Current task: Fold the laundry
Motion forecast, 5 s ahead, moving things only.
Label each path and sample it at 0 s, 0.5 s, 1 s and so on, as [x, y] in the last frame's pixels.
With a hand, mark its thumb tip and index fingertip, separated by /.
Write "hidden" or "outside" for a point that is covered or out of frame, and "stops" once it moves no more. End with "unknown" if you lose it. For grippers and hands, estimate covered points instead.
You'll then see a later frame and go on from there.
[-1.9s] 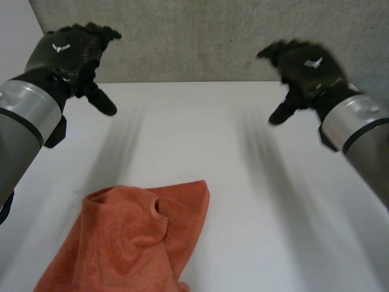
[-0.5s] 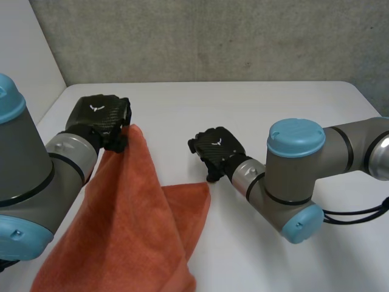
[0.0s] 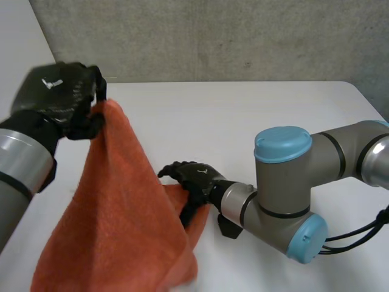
orange towel: [119, 216] [119, 204] [166, 202] [187, 195] [189, 186] [191, 176] [203, 167] [215, 157] [221, 133] [226, 106] [233, 127]
left robot hand: [100, 120]/[101, 100] [86, 97]/[86, 76] [123, 152]/[130, 114] [138, 163]/[147, 128] [139, 146]/[146, 125] [140, 128]/[145, 122] [140, 154]/[145, 134] [141, 180]/[146, 147] [156, 192]/[159, 152] [176, 201]/[176, 155] [188, 210]/[192, 168]
right robot hand: [184, 223]/[159, 175] [183, 164]/[174, 149] [237, 158]/[227, 143] [259, 144]/[249, 129] [260, 125]/[250, 109] [260, 106]/[251, 90] [264, 117]/[255, 102] [268, 129]/[260, 114] [254, 95]/[244, 76] [234, 50]/[222, 26] [259, 74]/[248, 53]

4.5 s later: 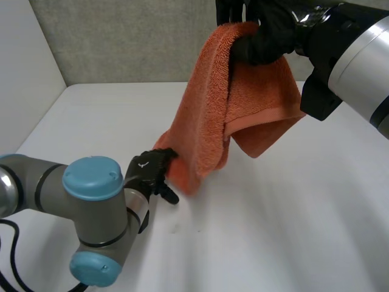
orange towel: [226, 106] [233, 127] [240, 148] [240, 157] [235, 159] [230, 161] [221, 158] [212, 156] [208, 154] [206, 152] [210, 153]
left robot hand: [176, 201]/[176, 155] [188, 210]/[192, 168] [200, 220]/[208, 182] [189, 207]/[197, 176] [161, 180]/[168, 157] [134, 152]/[139, 139] [130, 158]/[136, 141] [127, 164]/[134, 144] [126, 165]/[133, 145] [126, 165]/[133, 145] [117, 165]/[123, 142]
right robot hand: [234, 50]/[222, 26] [259, 74]/[248, 53] [284, 99]/[274, 81] [295, 115]/[285, 100] [297, 126]/[286, 112] [300, 137]/[287, 123] [296, 145]/[284, 123] [293, 154]/[280, 123] [287, 170]/[274, 146] [281, 190]/[268, 176] [294, 184]/[284, 171]

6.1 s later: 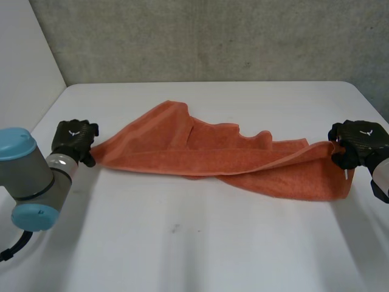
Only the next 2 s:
orange towel: [222, 156] [223, 156] [225, 156] [217, 170] [210, 184]
left robot hand: [92, 163]/[97, 134] [98, 164]/[103, 144] [105, 165]/[109, 153] [96, 179]/[102, 167] [87, 194]/[94, 181]
right robot hand: [334, 158]/[332, 141] [333, 160]/[331, 143] [332, 162]/[329, 146] [336, 181]/[325, 165] [340, 200]/[321, 185]

